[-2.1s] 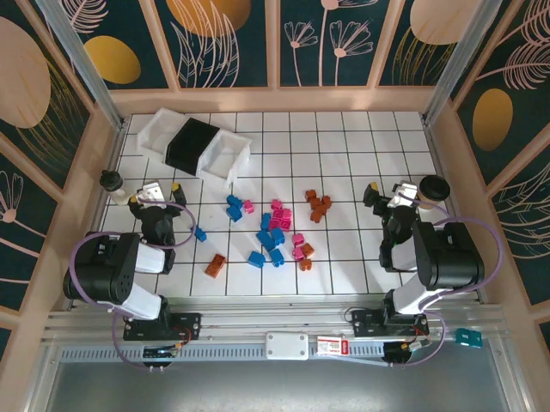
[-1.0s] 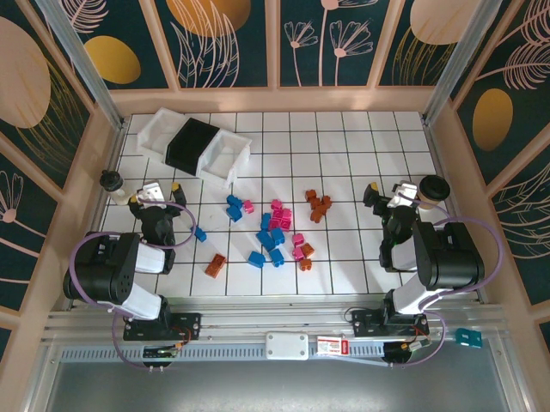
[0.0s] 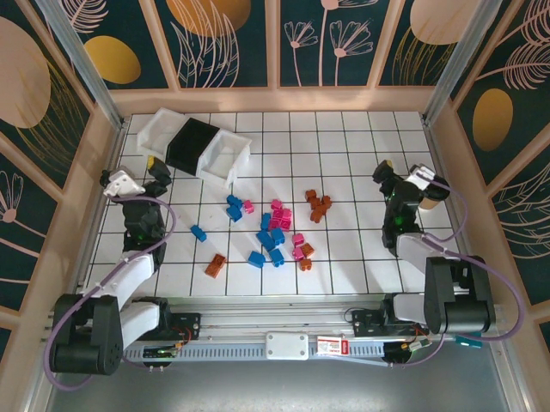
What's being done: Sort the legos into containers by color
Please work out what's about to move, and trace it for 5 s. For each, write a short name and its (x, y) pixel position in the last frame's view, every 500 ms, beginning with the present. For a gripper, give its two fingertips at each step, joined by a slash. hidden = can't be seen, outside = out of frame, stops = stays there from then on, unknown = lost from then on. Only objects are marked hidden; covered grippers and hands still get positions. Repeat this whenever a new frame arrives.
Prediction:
white and black three-compartment bin: (193, 148) (193, 148) (193, 148) (193, 148) (196, 155) (207, 162) (248, 150) (281, 158) (280, 161) stops
orange lego brick: (310, 196) (310, 196) hidden (310, 196) (310, 196) (310, 196) (310, 196) (310, 197) (306, 206) (302, 214) (302, 214)
robot's left gripper: (121, 175)/(149, 158) (161, 148)/(178, 134) (191, 165)/(213, 154) (180, 182)/(202, 170) (179, 182)/(200, 169) (180, 182)/(201, 169) (185, 183)/(206, 171) (189, 184)/(209, 172) stops
robot's right gripper: (390, 163)/(416, 180) (344, 167)/(364, 179) (270, 156)/(288, 164) (237, 146)/(251, 155) (237, 150)/(249, 157) (252, 147)/(255, 148) (304, 139)/(306, 139) (330, 155)/(333, 156) (332, 168)/(335, 169) (327, 153)/(330, 153) (324, 161)/(339, 164)

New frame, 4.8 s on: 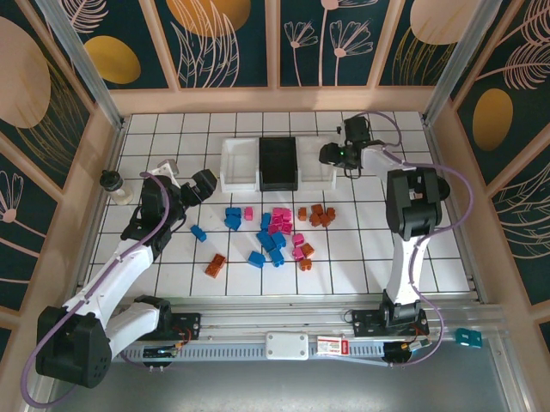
orange lego brick: (305, 264) (305, 264) (305, 264) hidden hidden hidden hidden (306, 173) stops
robot's left gripper: (188, 186)/(210, 174) (188, 195)/(210, 183) (188, 201)/(210, 188) (187, 202)/(209, 189) (186, 203)/(208, 190) (184, 206)/(206, 191) (174, 219)/(195, 200) (185, 235)/(200, 222) (195, 229)/(199, 226) (222, 167)/(226, 164) (236, 159)/(242, 157)
robot's right gripper: (323, 157)/(337, 160) (305, 201)/(321, 202) (298, 253)/(317, 251) (300, 262)/(315, 259) (300, 257)/(308, 255) (310, 161)/(319, 162) (301, 154)/(317, 157) (307, 168)/(324, 171) (314, 177)/(330, 180) (322, 191)/(338, 194) (327, 196)/(343, 200)

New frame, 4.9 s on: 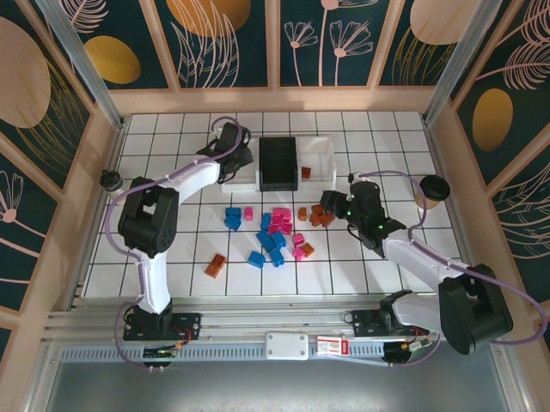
orange lego brick: (218, 260) (218, 260) (218, 260) hidden hidden hidden hidden hidden (309, 163) (314, 155) (314, 155)
robot's left gripper: (237, 155)/(241, 154) (228, 160)/(244, 155) (212, 235)/(233, 232) (207, 260)/(229, 258) (211, 260)/(222, 259) (243, 221)/(251, 221) (304, 163)/(312, 163) (301, 155)/(319, 154) (286, 143)/(315, 141) (208, 186)/(239, 181) (188, 194)/(219, 186)
robot's right gripper: (326, 195)/(342, 199) (328, 197)/(345, 200) (327, 197)/(343, 201) (327, 197)/(343, 201) (327, 198)/(343, 202) (328, 199)/(344, 203) (328, 203)/(345, 206) (329, 206)/(346, 210) (307, 221)/(324, 221) (248, 250)/(262, 239) (245, 262)/(257, 250)

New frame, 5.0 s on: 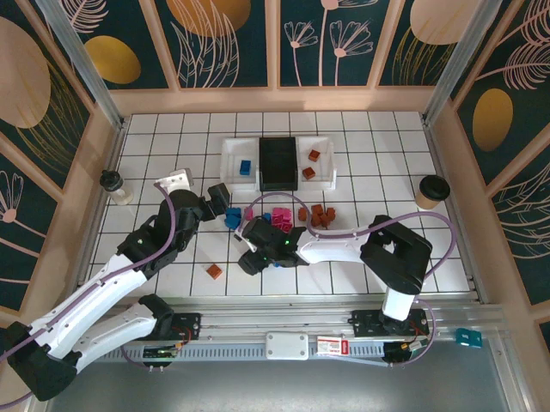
orange lego brick: (214, 271) (214, 271) (214, 271) (214, 271) hidden hidden hidden hidden hidden hidden (325, 177)
robot's left gripper: (188, 194)/(219, 186) (187, 195)/(218, 186) (187, 202)/(218, 193) (189, 218)/(218, 209) (195, 241)/(222, 231) (205, 268)/(226, 263) (208, 272)/(219, 270) (234, 235)/(245, 234) (301, 167)/(311, 167) (304, 157)/(327, 156) (279, 148)/(307, 146)
robot's right gripper: (245, 262)/(257, 250) (247, 262)/(253, 255) (245, 208)/(253, 203) (232, 163)/(240, 161) (229, 160)/(245, 157) (252, 182)/(269, 179) (278, 190)/(295, 188) (304, 192)/(321, 192) (317, 200)/(334, 201) (318, 207)/(336, 209) (299, 225)/(316, 223)

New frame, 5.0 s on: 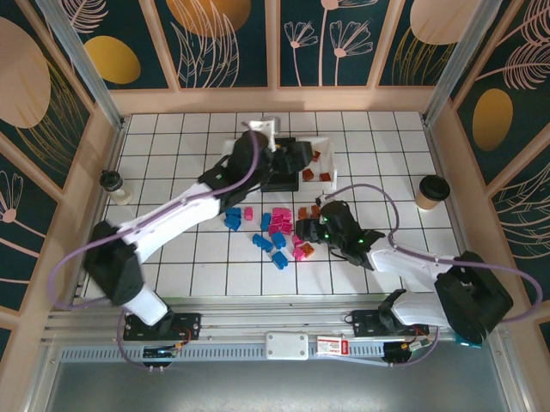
pink lego brick: (298, 239) hidden hidden hidden hidden hidden hidden (269, 164) stops
robot's left gripper: (280, 148)/(308, 146) (230, 203)/(258, 201) (219, 206)/(248, 202) (212, 210)/(241, 205) (208, 221)/(237, 216) (211, 227)/(239, 225) (222, 220)/(244, 219) (226, 220)/(237, 220) (231, 191)/(241, 189) (236, 160)/(247, 157) (227, 156)/(253, 148)
robot's right gripper: (299, 225)/(317, 223) (287, 235)/(304, 230) (293, 239)/(303, 236) (287, 208)/(294, 206) (277, 164)/(285, 163) (271, 163)/(288, 162) (279, 174)/(296, 172) (282, 173)/(299, 172) (289, 182)/(306, 182) (297, 199)/(314, 198) (280, 214)/(297, 211)

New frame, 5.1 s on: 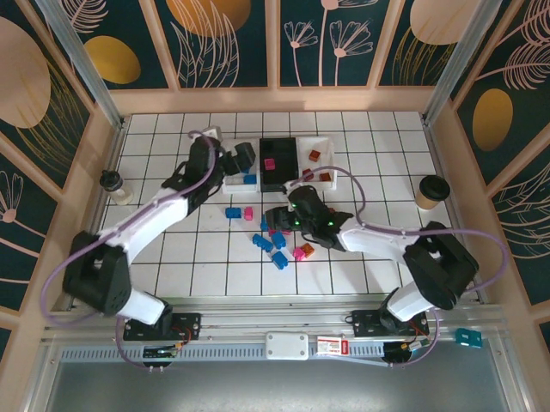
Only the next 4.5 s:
pink lego brick: (248, 213) hidden hidden hidden hidden hidden hidden (284, 173) (280, 173) (273, 175)
robot's left gripper: (221, 158)/(248, 149) (197, 196)/(222, 186) (192, 199)/(218, 189) (191, 201)/(217, 190) (191, 201)/(217, 190) (191, 201)/(217, 190) (190, 202)/(216, 191) (189, 204)/(216, 193) (197, 212)/(222, 203) (215, 222)/(240, 218)
robot's right gripper: (270, 214)/(287, 211) (240, 210)/(256, 205) (240, 210)/(252, 207) (240, 210)/(253, 206) (242, 216)/(257, 210) (243, 214)/(255, 209) (247, 214)/(252, 212) (266, 187)/(270, 186) (275, 162)/(280, 162) (272, 166)/(288, 164)

